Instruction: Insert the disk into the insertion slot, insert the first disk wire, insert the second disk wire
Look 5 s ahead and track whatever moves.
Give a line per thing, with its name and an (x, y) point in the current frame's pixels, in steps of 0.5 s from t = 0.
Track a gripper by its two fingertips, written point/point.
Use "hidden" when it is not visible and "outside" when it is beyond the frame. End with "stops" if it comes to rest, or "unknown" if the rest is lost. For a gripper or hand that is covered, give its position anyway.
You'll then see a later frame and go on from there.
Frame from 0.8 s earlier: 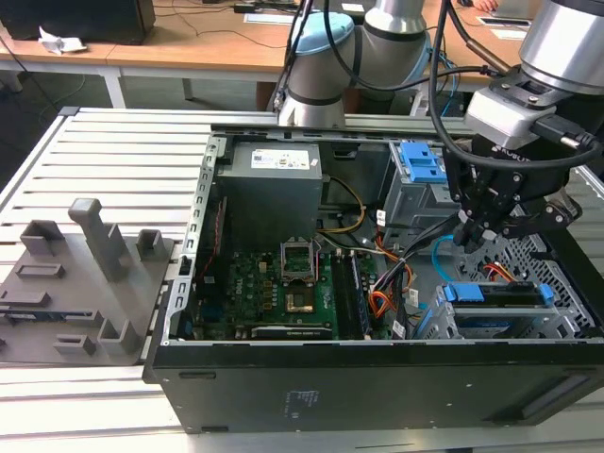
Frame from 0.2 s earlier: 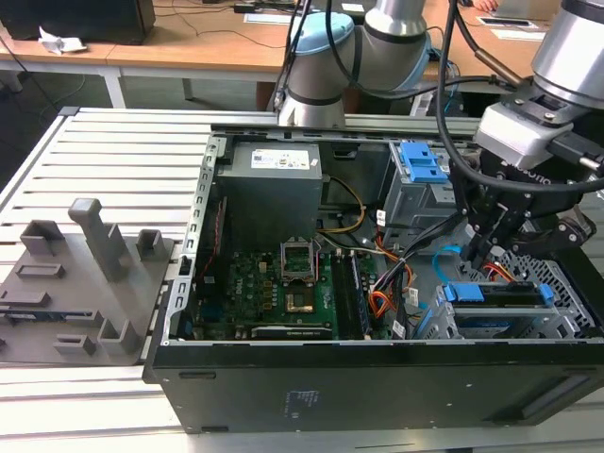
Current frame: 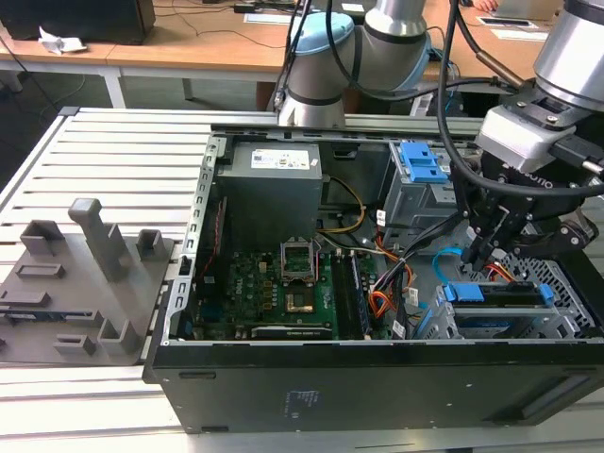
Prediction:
blue SATA data cable: (442, 261) (444, 264) (446, 264) (447, 263) (449, 263) (451, 262) (453, 262) (457, 261) (466, 259) (473, 258) (472, 258)
gripper: (476, 264)/(481, 268) (478, 271)/(484, 275) (475, 272)/(480, 277) (473, 272)/(478, 277) (473, 271)/(476, 276) (472, 270)/(475, 276) (472, 271)/(475, 276) (480, 270)/(483, 275) (492, 270)/(495, 275) (504, 270)/(507, 275) (503, 272)/(506, 277)

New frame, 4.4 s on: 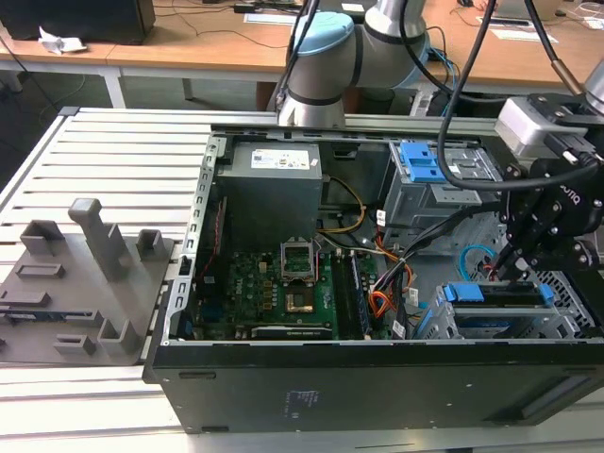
gripper: (503, 270)/(506, 275) (505, 272)/(508, 277) (497, 273)/(500, 278) (499, 276)/(502, 282) (500, 279)/(503, 285) (500, 283)/(503, 289) (499, 284)/(502, 290) (505, 271)/(511, 283) (516, 257)/(522, 265) (519, 260)/(519, 261) (519, 260)/(519, 260)

